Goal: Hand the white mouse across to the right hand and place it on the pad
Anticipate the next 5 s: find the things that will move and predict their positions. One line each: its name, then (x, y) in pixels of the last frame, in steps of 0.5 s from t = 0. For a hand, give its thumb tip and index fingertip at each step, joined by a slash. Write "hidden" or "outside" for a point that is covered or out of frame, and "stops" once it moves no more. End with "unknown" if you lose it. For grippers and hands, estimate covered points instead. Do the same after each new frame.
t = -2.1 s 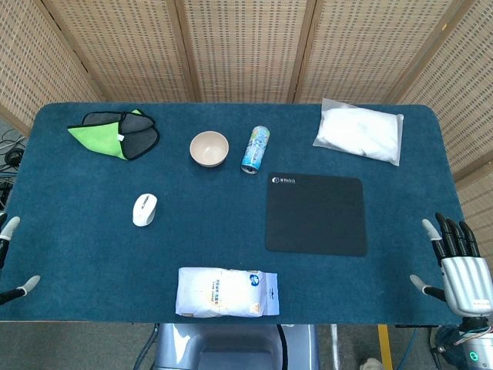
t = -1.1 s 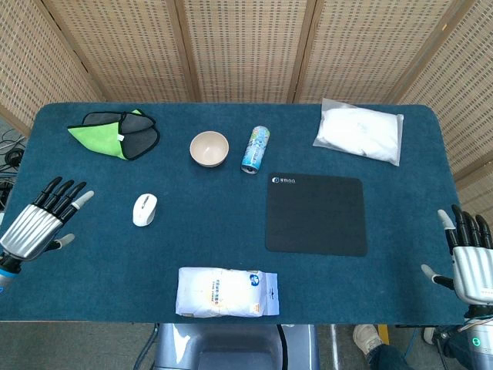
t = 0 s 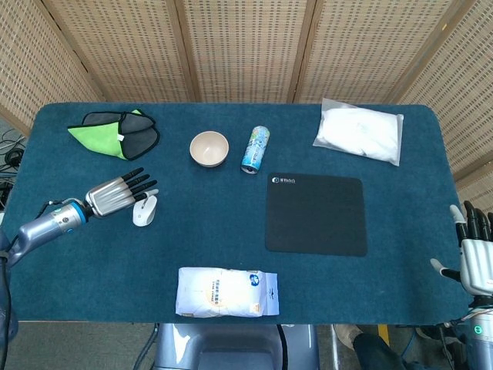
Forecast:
white computer mouse: (145, 210) (145, 210) (145, 210) (145, 213) (167, 209) (204, 212) (221, 223) (227, 225) stops
left robot hand: (127, 210)/(157, 190) (139, 214)/(164, 199) (140, 216)/(163, 204) (136, 216)/(160, 208) (158, 212)/(182, 205) (194, 214)/(220, 212) (211, 224)/(237, 227) (218, 226)/(253, 225) (198, 211)/(242, 194) (135, 201)/(159, 166) (55, 237)/(40, 182)
right robot hand: (432, 260)/(452, 206) (424, 253)/(444, 198) (422, 250)/(442, 196) (422, 250)/(442, 196) (425, 251)/(446, 196) (434, 251)/(458, 196) (443, 250)/(470, 196) (444, 250)/(472, 196) (438, 253)/(463, 198) (423, 257)/(438, 201) (396, 257)/(395, 201)

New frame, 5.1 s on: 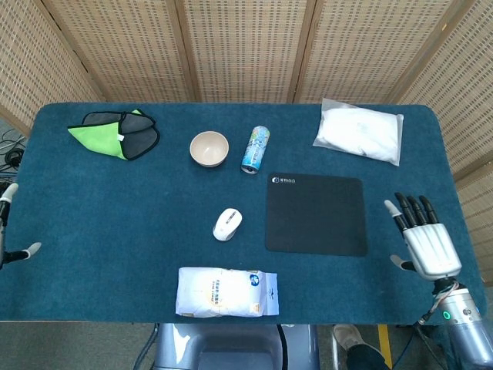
white computer mouse: (227, 224) (227, 224) (227, 224) (226, 223) (225, 223) (228, 227) (249, 225) (283, 212) (307, 213) (318, 218) (319, 215)
left robot hand: (39, 244)/(16, 185) (28, 247)/(2, 214) (28, 247)/(2, 214) (28, 246)/(2, 214) (27, 245)/(2, 214) (27, 244)/(2, 214) (29, 245)/(4, 197) (34, 245)/(10, 187) (37, 246)/(15, 187) (39, 246)/(19, 188) (40, 246)/(20, 188)
right robot hand: (391, 257)/(386, 201) (322, 247)/(288, 205) (261, 242)/(233, 222) (236, 235)/(215, 224) (233, 232)/(210, 220) (235, 233)/(211, 224) (258, 229)/(232, 228) (292, 217)/(264, 220) (317, 218)/(288, 223) (327, 224)/(300, 228) (329, 223)/(302, 224)

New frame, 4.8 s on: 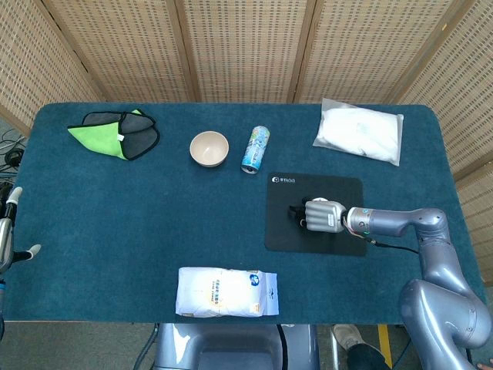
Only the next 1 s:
right robot hand: (328, 223)/(302, 224) (330, 224)/(303, 224) (335, 221)/(300, 207)

